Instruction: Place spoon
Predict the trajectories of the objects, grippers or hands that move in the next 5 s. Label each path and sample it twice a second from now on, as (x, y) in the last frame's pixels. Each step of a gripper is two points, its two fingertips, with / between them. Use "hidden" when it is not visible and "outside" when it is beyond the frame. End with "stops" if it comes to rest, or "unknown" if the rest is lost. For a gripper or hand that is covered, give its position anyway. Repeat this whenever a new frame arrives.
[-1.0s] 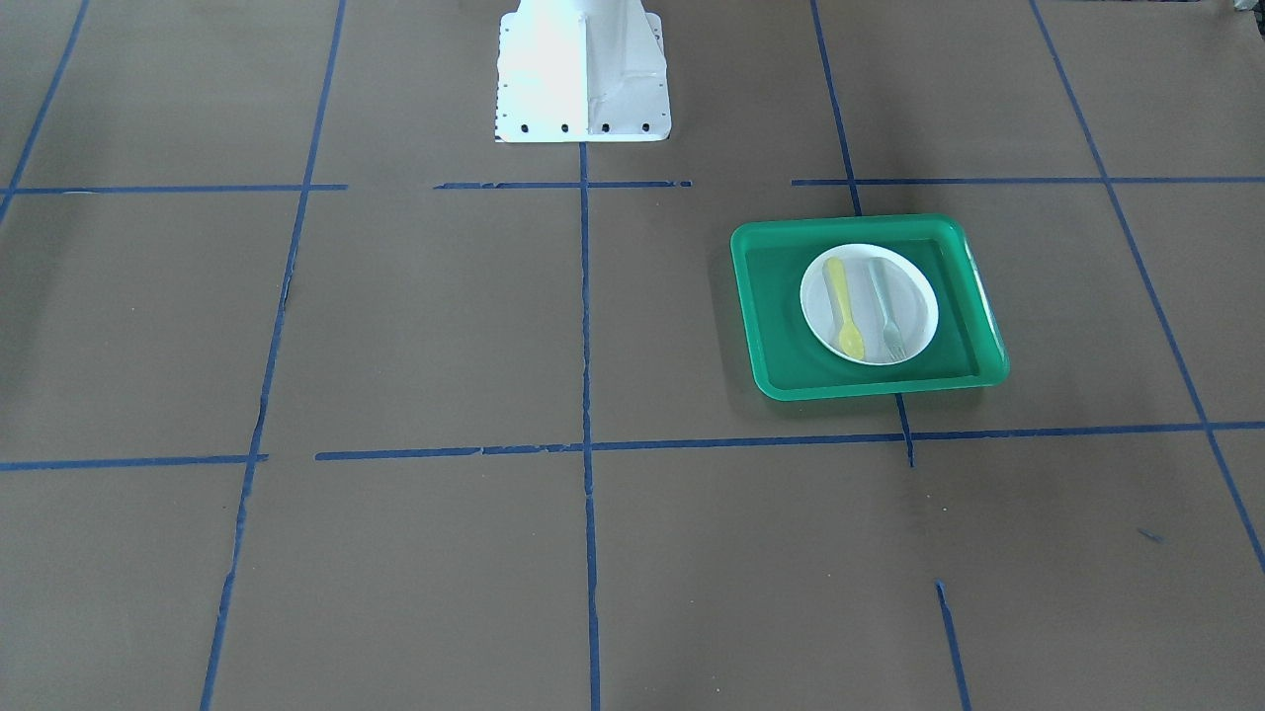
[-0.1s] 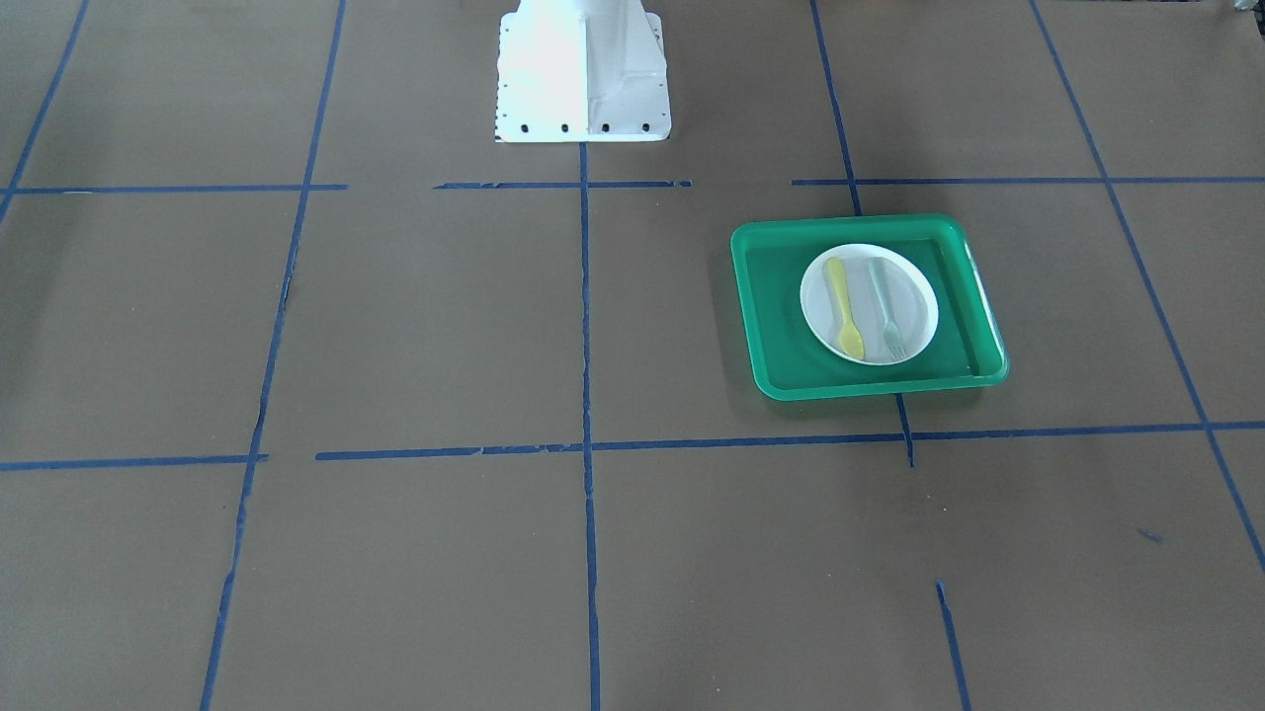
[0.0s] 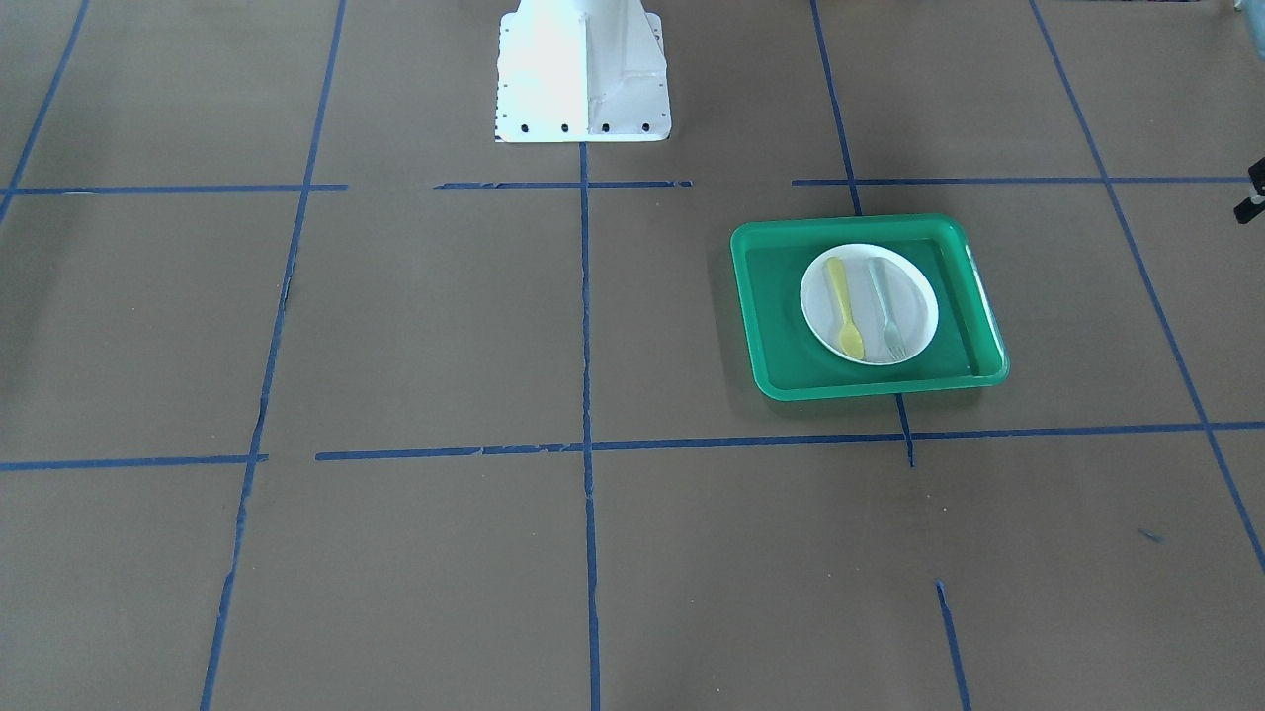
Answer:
yellow spoon: (846, 314) (846, 314) (846, 314) (846, 314) (846, 314) (846, 314) (848, 314) (851, 307) (833, 315) (811, 325) (789, 336)
black gripper: (1239, 219)/(1263, 225) (1041, 269)/(1099, 275) (880, 312)/(949, 316) (847, 315)/(904, 317) (839, 314)/(881, 316) (833, 312)/(861, 314) (842, 314)/(854, 314) (844, 307)/(857, 307) (820, 310)/(847, 309) (793, 314)/(835, 311) (765, 318)/(822, 314)

